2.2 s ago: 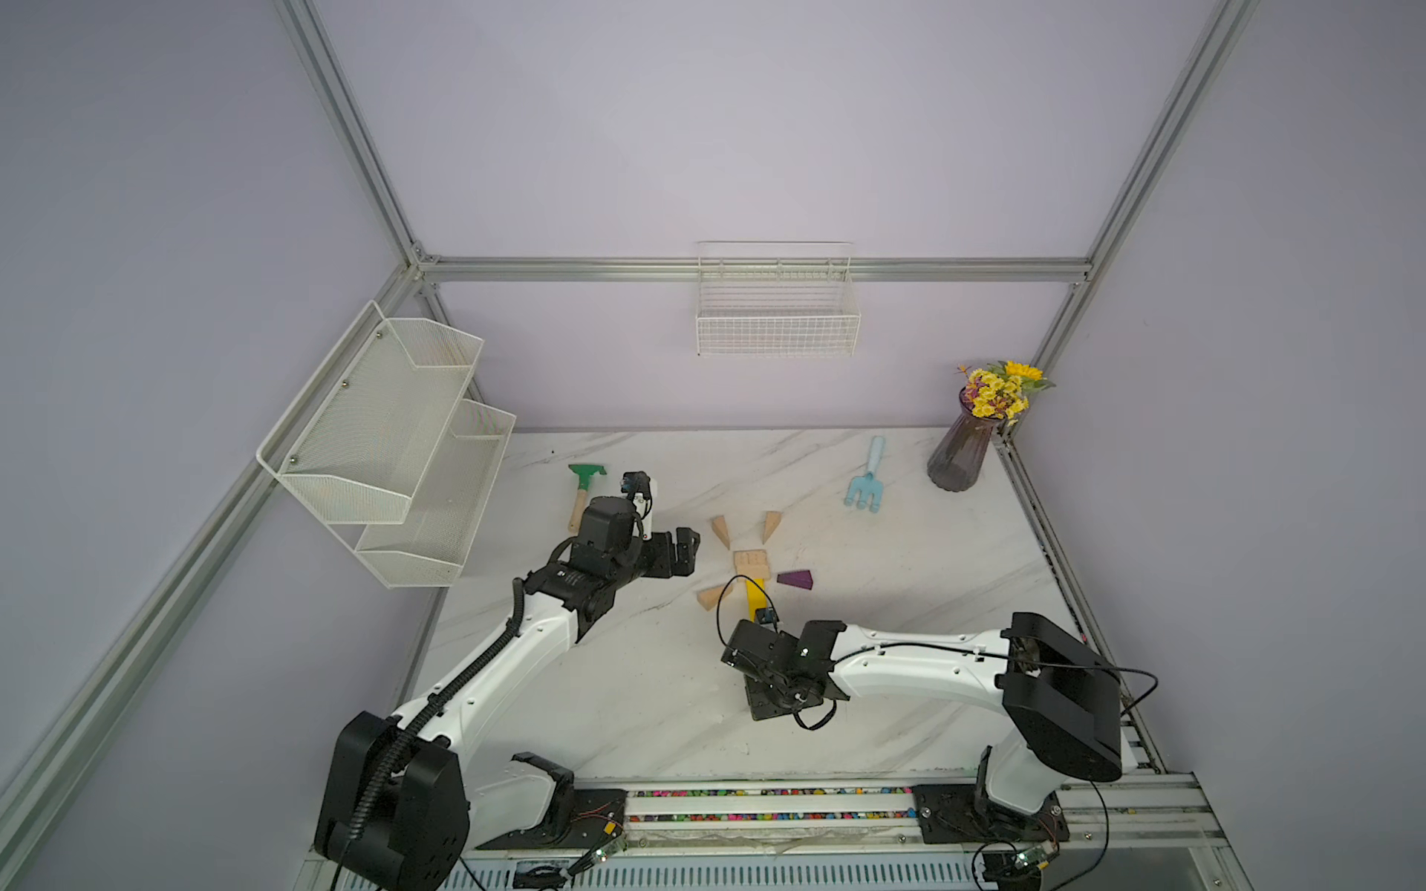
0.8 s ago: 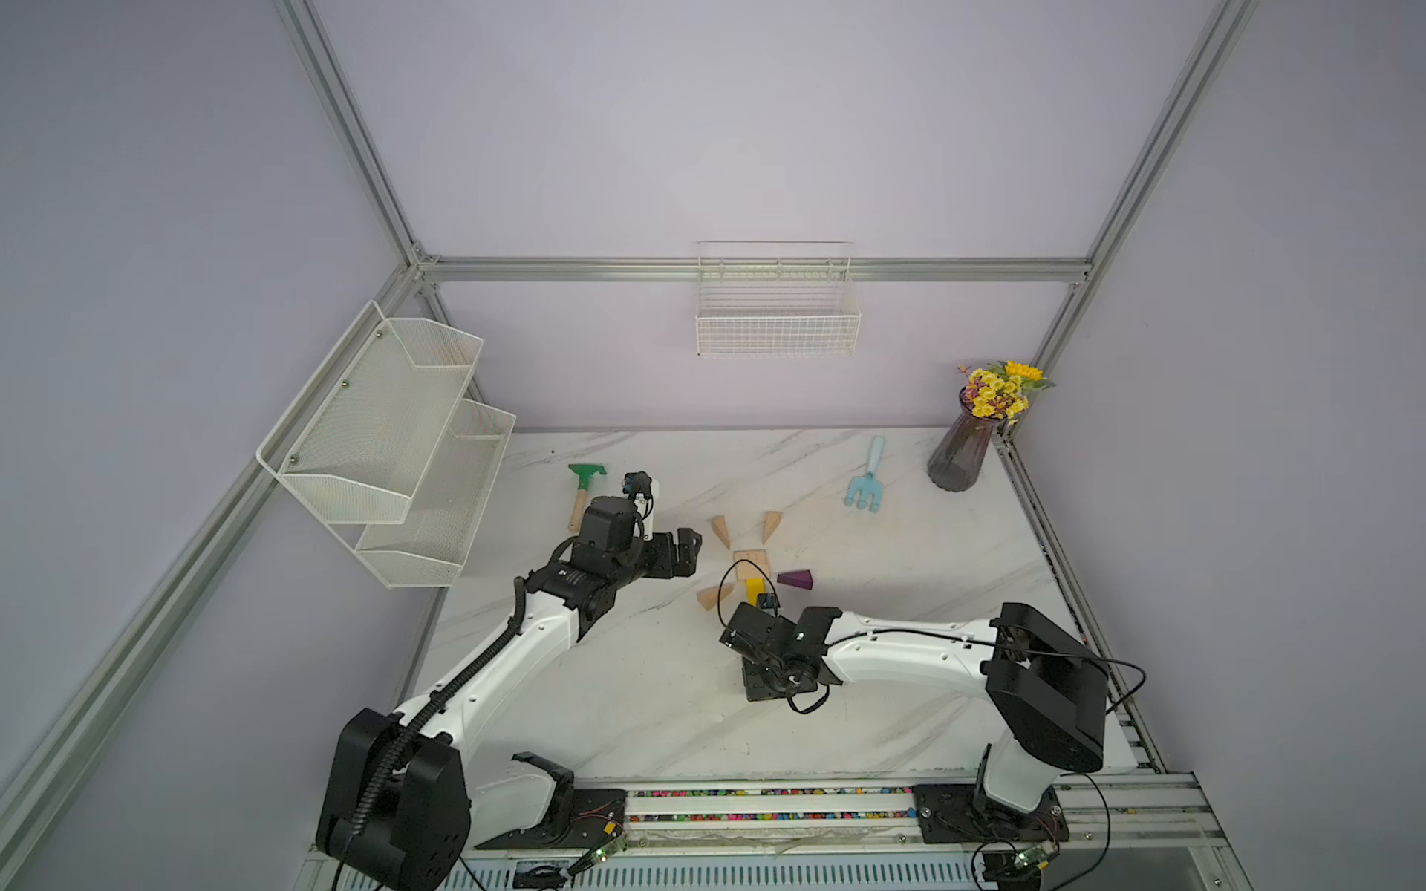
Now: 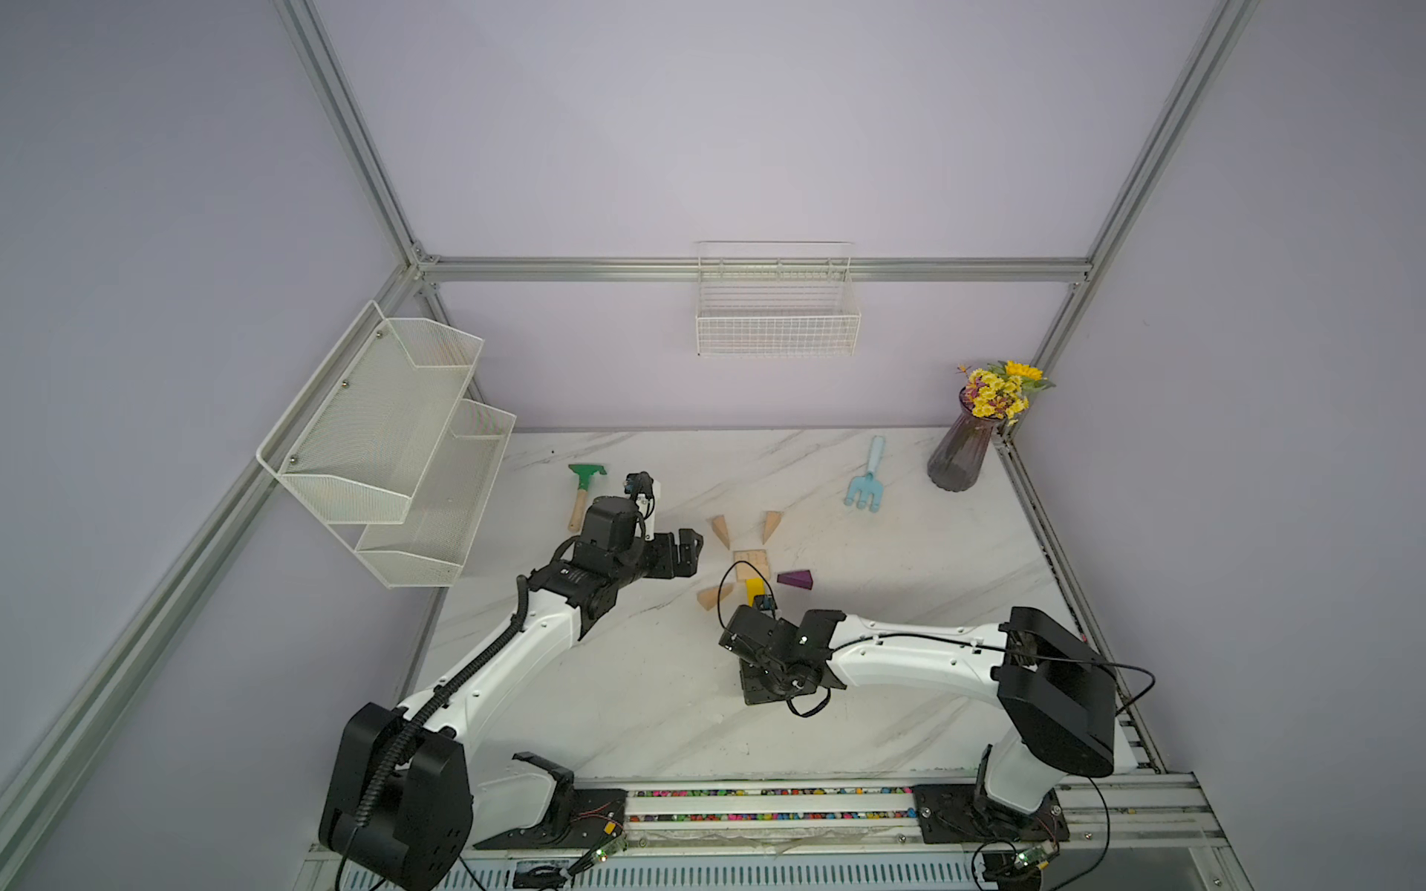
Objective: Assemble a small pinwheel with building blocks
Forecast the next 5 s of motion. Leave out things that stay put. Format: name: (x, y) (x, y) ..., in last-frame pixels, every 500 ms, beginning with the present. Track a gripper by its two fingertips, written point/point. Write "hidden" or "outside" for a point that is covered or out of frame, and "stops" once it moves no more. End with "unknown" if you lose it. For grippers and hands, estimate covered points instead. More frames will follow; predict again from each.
robot's left gripper: (650, 539)/(701, 541) (650, 539)/(702, 541) (651, 539)/(703, 541) (651, 540)/(703, 542) (651, 540)/(703, 541) (642, 507)/(694, 505) (638, 513)/(688, 510) stops
robot's right gripper: (761, 685)/(762, 685) (760, 692)/(760, 692) (763, 688)/(763, 688) (765, 685)/(765, 685) (747, 672)/(768, 670) (745, 538)/(788, 544) (736, 541)/(779, 545) (734, 550)/(775, 554) (731, 562)/(770, 566) (730, 562)/(764, 566) (733, 552)/(776, 555)

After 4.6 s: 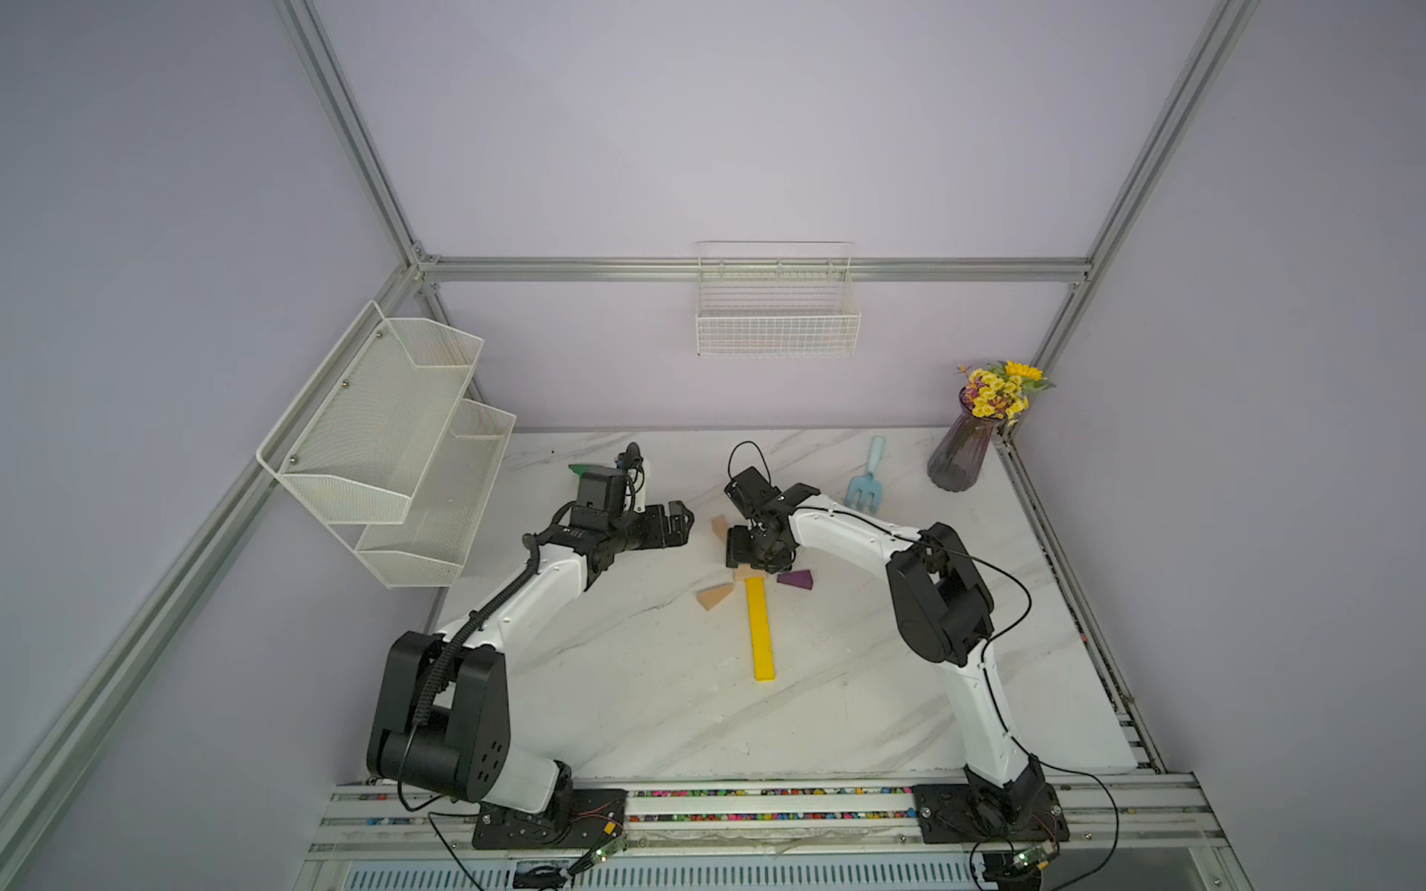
robot's left gripper: (644, 522)/(692, 517) (639, 521)/(687, 515) (586, 517)/(642, 511) (557, 541)/(615, 533) (554, 546)/(613, 541) (559, 546)/(617, 542) stops
robot's right gripper: (730, 562)/(764, 566) (734, 535)/(783, 538) (831, 467)/(884, 474) (740, 548)/(787, 543) (727, 558)/(770, 557) (728, 566)/(770, 566) (732, 565)/(768, 565) (734, 564)/(768, 565) (731, 557)/(769, 558) (752, 516)/(755, 516) (750, 531)/(751, 531)

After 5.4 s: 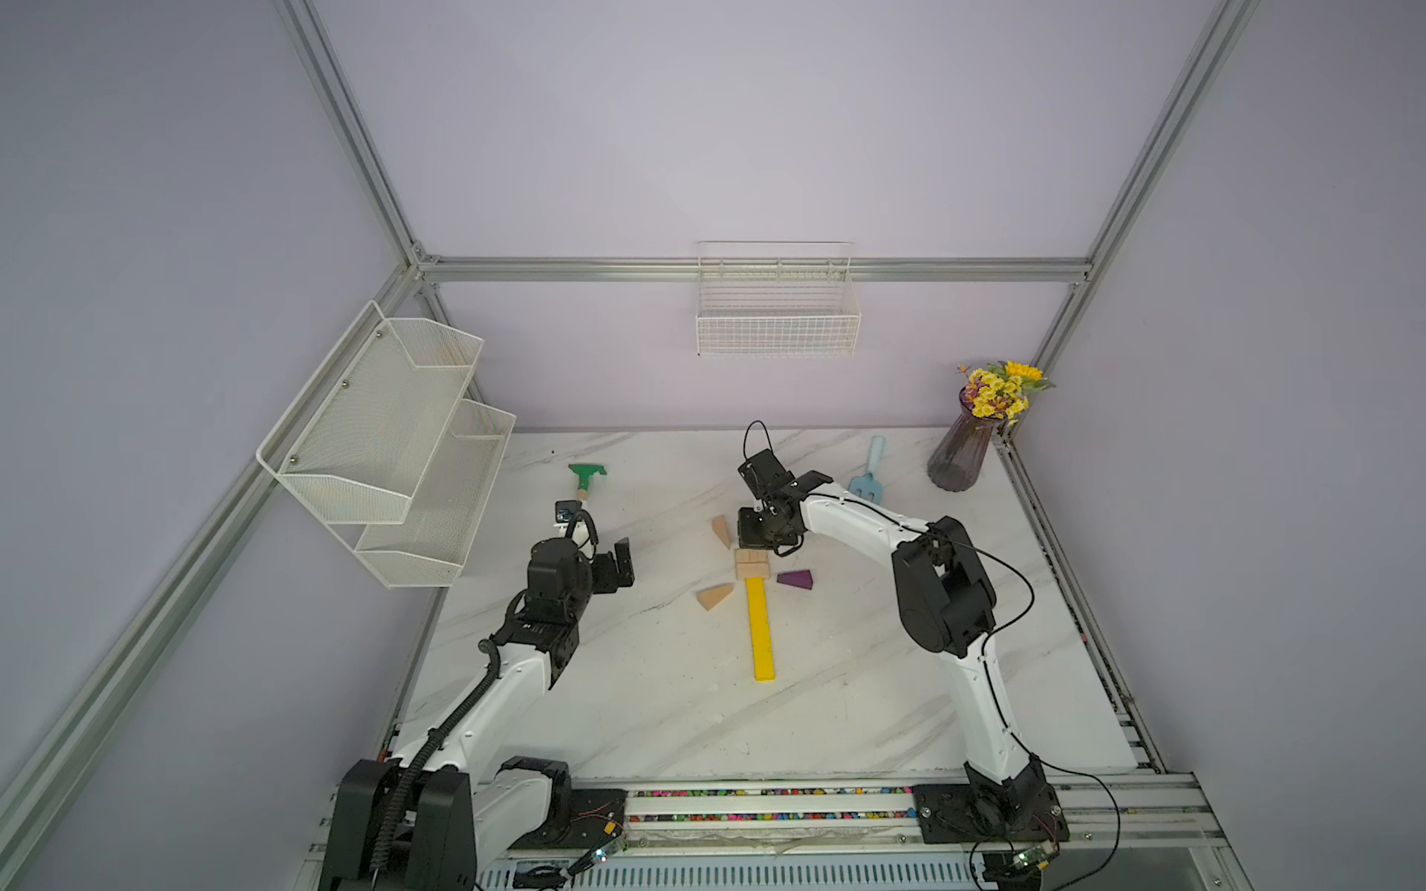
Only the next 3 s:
robot's left gripper: (570, 544)/(627, 542) (570, 544)/(627, 542) (570, 543)/(627, 541) (548, 552)/(606, 548) stops
robot's right gripper: (751, 541)/(752, 541) (752, 546)/(752, 546) (751, 536)/(751, 536) (854, 465)/(890, 472) (903, 512)/(957, 519) (923, 517)/(978, 520) (933, 513)/(985, 517)

